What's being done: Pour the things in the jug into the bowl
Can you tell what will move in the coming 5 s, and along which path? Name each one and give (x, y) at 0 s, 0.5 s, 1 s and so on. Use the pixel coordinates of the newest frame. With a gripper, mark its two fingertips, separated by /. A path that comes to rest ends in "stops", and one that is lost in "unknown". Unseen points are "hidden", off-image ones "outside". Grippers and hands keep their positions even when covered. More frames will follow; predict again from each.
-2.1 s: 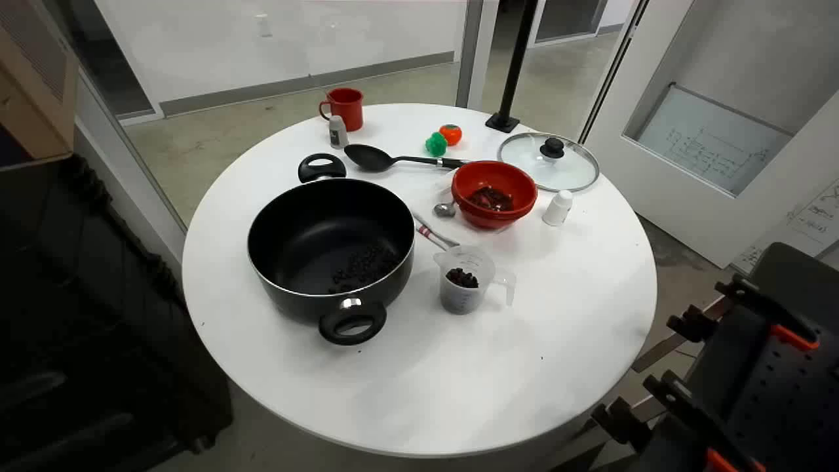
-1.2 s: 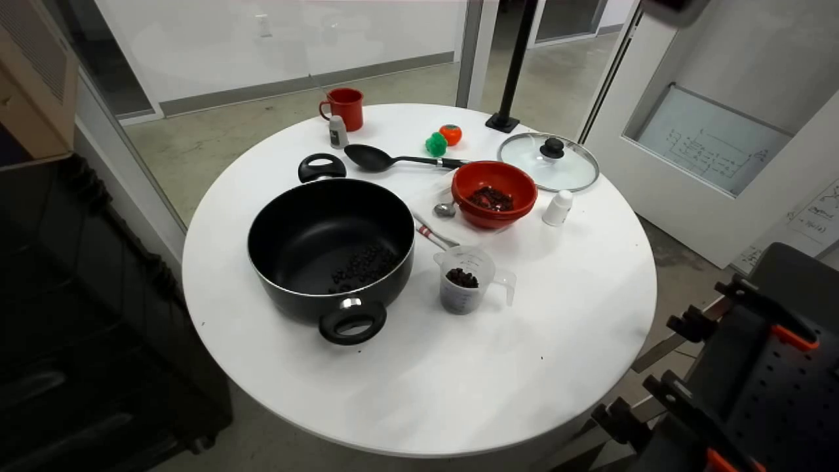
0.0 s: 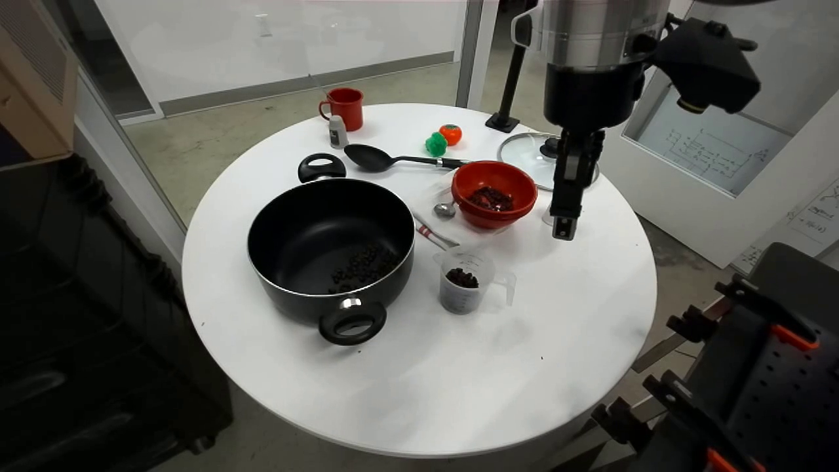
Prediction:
clear measuring jug with dark beans: (468, 279) (468, 279) (468, 279) (468, 279) (468, 279) (468, 279) (468, 279) (469, 279) (472, 279) (467, 278) (471, 260)
gripper: (573, 191)/(562, 235) (575, 197)/(568, 250) (565, 224)/(559, 278) (552, 246)/(549, 296) (519, 255)/(520, 306) (512, 247)/(510, 296) (512, 258)/(507, 305) (507, 281)/(504, 306) (509, 291)/(506, 304) (508, 296)/(503, 308) (512, 277)/(504, 286)

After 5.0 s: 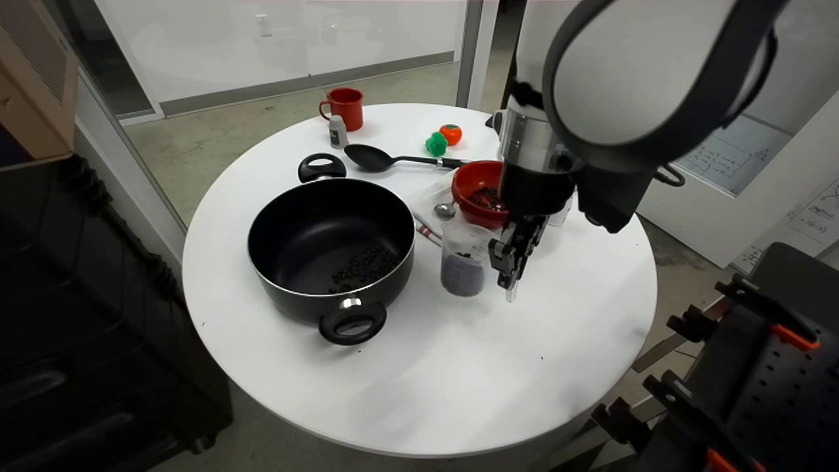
clear measuring jug with dark beans: (471, 260) (489, 215) (486, 199) (481, 184) (490, 190) (514, 179) (531, 165) (546, 156) (547, 155) (537, 161) (526, 167)
gripper: (512, 277)/(504, 286) (528, 232)/(518, 236) (549, 191)/(538, 192) (526, 185)/(514, 182) (526, 200)/(516, 192) (561, 183)/(552, 171) (577, 168)/(570, 155) (595, 163)/(589, 149) (599, 162)/(594, 147) (581, 183)/(576, 172) (569, 173)/(564, 167)

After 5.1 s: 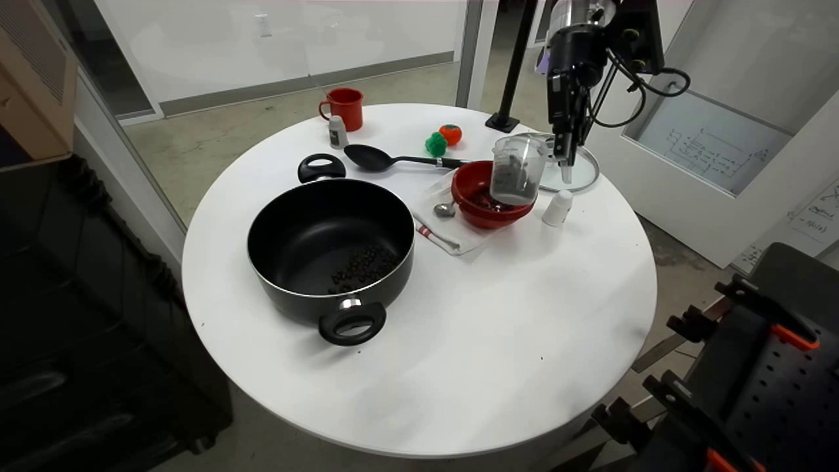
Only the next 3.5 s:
clear measuring jug with dark beans: (523, 169) (526, 165) (530, 161) (529, 158) (510, 161) (498, 153) (498, 141) (498, 136)
gripper: (570, 170)/(564, 165) (567, 186)/(561, 181) (561, 183)/(554, 177) (584, 151)/(579, 140) (551, 164)/(544, 152) (540, 152)/(534, 138) (539, 139)/(533, 125) (540, 126)/(533, 111)

